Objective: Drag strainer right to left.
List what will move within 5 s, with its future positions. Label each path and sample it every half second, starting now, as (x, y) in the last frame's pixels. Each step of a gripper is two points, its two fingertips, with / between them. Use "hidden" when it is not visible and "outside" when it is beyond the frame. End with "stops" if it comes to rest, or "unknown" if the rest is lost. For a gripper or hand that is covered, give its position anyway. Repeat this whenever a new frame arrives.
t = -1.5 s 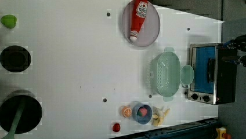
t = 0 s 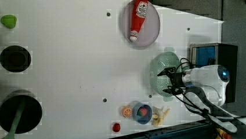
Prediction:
green oval strainer: (165, 74) (165, 74) (162, 74) (156, 73) (146, 73) (135, 73) (122, 75) (112, 76) (100, 77) (89, 78) (89, 78)
black robot gripper: (157, 75)/(163, 90) (157, 63)/(157, 79) (154, 66)/(155, 83) (149, 65)/(150, 82) (137, 65)/(138, 82) (125, 65)/(127, 83) (109, 66)/(111, 85) (97, 65)/(99, 86) (84, 66)/(86, 86) (73, 66)/(75, 87) (102, 61)/(110, 81)

